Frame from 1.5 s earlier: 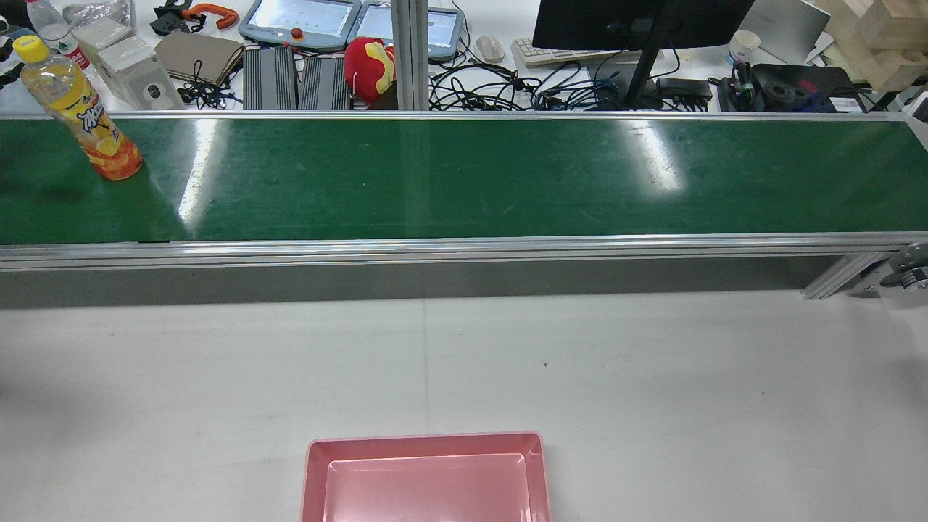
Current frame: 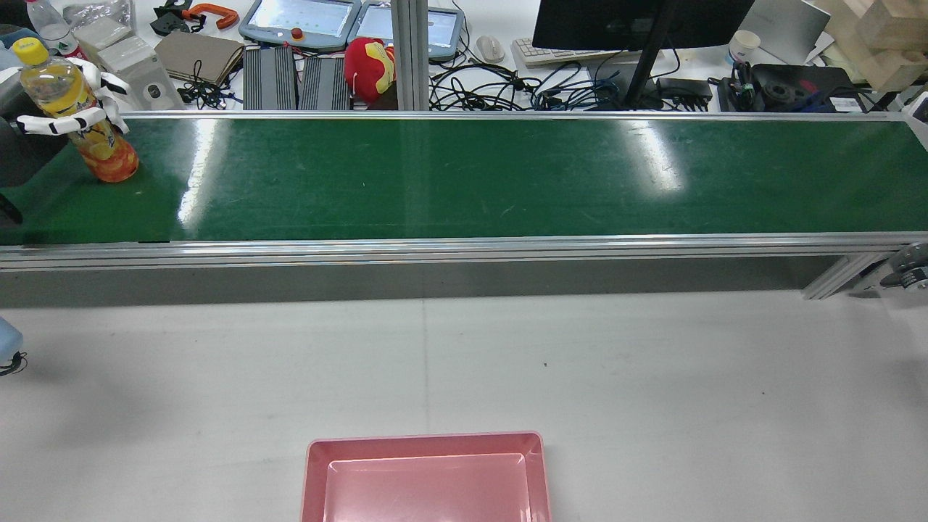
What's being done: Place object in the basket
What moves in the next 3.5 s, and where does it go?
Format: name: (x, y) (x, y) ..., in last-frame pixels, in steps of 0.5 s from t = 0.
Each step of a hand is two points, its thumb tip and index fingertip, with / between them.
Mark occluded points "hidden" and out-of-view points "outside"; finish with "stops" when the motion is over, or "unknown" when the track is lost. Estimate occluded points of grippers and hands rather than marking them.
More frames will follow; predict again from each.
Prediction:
yellow-capped drink bottle: (78, 115) (110, 113) (237, 223) (392, 430) (415, 482) (416, 507) (448, 512) (486, 509)
white and black robot hand: (104, 115)/(128, 91) (120, 134)/(135, 123) (234, 264)/(246, 253) (358, 483)/(395, 476) (373, 518)/(439, 514) (368, 521)/(464, 520) (366, 521)/(480, 476) (364, 521)/(489, 422)

